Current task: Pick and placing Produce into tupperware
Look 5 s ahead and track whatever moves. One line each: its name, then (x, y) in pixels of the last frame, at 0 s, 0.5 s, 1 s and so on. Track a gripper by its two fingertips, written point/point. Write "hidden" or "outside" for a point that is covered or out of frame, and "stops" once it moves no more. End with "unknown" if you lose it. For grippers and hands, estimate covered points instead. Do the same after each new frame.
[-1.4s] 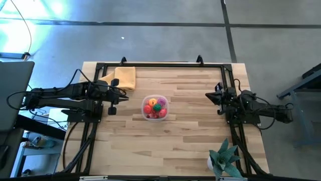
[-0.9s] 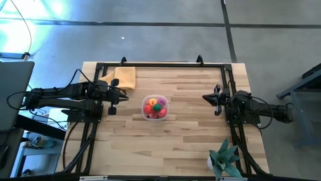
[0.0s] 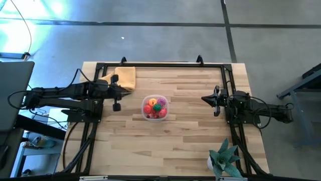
robot's left gripper: (131, 93)/(131, 94) (115, 84)/(114, 85) (86, 81)/(86, 82) (102, 89)/(102, 90) (120, 98)/(120, 99) (126, 101)/(126, 102) stops

